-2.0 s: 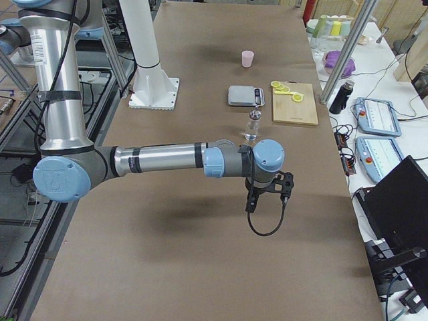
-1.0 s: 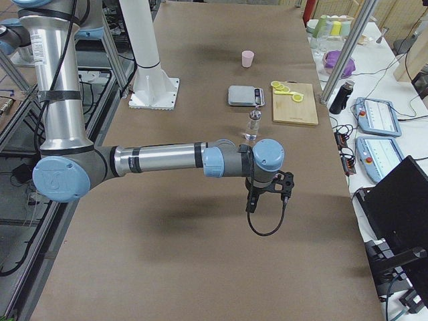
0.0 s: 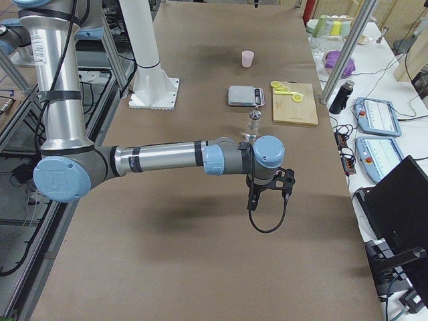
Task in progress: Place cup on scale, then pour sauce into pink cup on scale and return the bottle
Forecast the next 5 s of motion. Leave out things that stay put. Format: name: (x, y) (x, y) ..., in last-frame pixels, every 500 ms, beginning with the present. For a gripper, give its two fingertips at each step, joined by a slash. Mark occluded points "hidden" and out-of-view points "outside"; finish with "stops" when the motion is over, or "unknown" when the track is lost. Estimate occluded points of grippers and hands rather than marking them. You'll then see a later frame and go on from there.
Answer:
pink cup: (247, 59) (247, 59) (247, 59) (247, 59) (247, 59) (247, 59) (248, 59) (248, 58) (249, 59) (250, 61) (250, 68)
robot's left gripper: (254, 2)/(254, 8) (254, 21)/(256, 27) (249, 37)/(251, 44) (244, 50)/(246, 57) (244, 50)/(245, 57) (246, 48)/(247, 55) (246, 48)/(247, 55) (246, 53)/(246, 55) (248, 50)/(248, 50) (250, 50)/(250, 51) (250, 63)/(250, 63)
robot's right gripper: (255, 183)/(251, 205) (256, 180)/(252, 202) (256, 179)/(252, 202) (255, 179)/(252, 201) (256, 178)/(253, 200) (256, 178)/(252, 200) (255, 178)/(252, 200) (255, 178)/(252, 200) (255, 178)/(252, 200) stops

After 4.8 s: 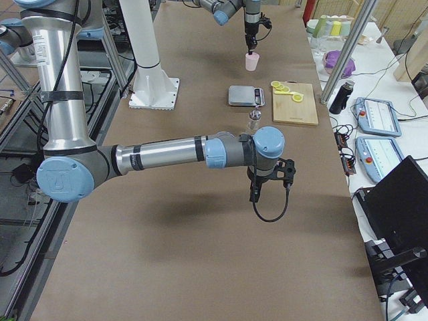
pink cup: (251, 62) (248, 77) (246, 81) (243, 84) (242, 86) (242, 86) hidden hidden (242, 86) stops
robot's left gripper: (249, 56)/(249, 56) (247, 71)/(247, 71) (242, 78)/(242, 79) (240, 80)/(240, 80) (240, 65)/(245, 70) (246, 47)/(251, 53) (248, 37)/(252, 44) stops
robot's right gripper: (256, 175)/(253, 197) (255, 173)/(253, 195) (255, 172)/(253, 194) (258, 167)/(257, 189) (267, 135)/(270, 155) (258, 103)/(263, 118) (241, 100)/(245, 115) (231, 108)/(234, 122) (235, 117)/(239, 130) (243, 120)/(248, 132) (247, 121)/(252, 132)

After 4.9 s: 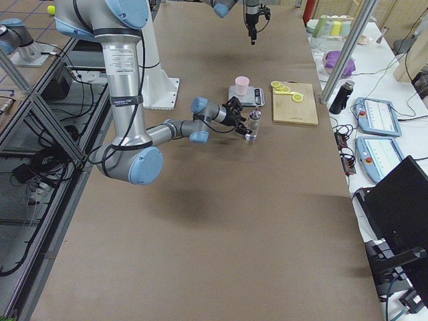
clear glass sauce bottle: (253, 125) (254, 123) (255, 121) (255, 116) (255, 103) (253, 97) (249, 94) (249, 93) (251, 92) stops
robot's left gripper: (249, 38)/(252, 46) (249, 38)/(252, 46) (250, 39)/(252, 47) (251, 38)/(253, 46) (254, 31)/(256, 39) (257, 24)/(258, 32) (257, 23)/(258, 32) (259, 26)/(260, 34) stops
robot's right gripper: (246, 122)/(252, 133) (252, 120)/(258, 131) (255, 121)/(260, 130) (260, 114)/(264, 120) (261, 103)/(267, 103) (253, 97)/(258, 93) (251, 95)/(255, 87) (253, 96)/(255, 86) (254, 94)/(255, 84) stops

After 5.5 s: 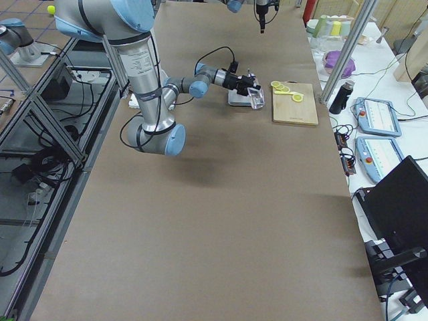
clear glass sauce bottle: (255, 93) (263, 98) (263, 115) (260, 128) (254, 131) (247, 135) (242, 137) stops
robot's right gripper: (258, 95)/(261, 89) (266, 101)/(269, 101) (270, 119)/(273, 125) (265, 126)/(265, 135) (256, 128)/(256, 138) (250, 134)/(249, 143) (247, 133)/(247, 144) (242, 127)/(242, 140) (230, 128)/(231, 141) (228, 124)/(231, 137) (252, 138)/(259, 155)

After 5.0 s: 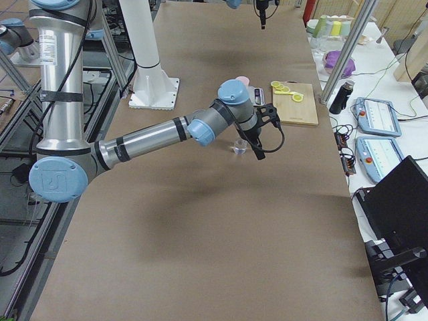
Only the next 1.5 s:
robot's left gripper: (261, 22)/(261, 30) (263, 12)/(263, 20) outside/(264, 6) outside
robot's right gripper: (254, 140)/(261, 158) (261, 172)/(265, 193) (253, 191)/(257, 214) (250, 194)/(253, 218)

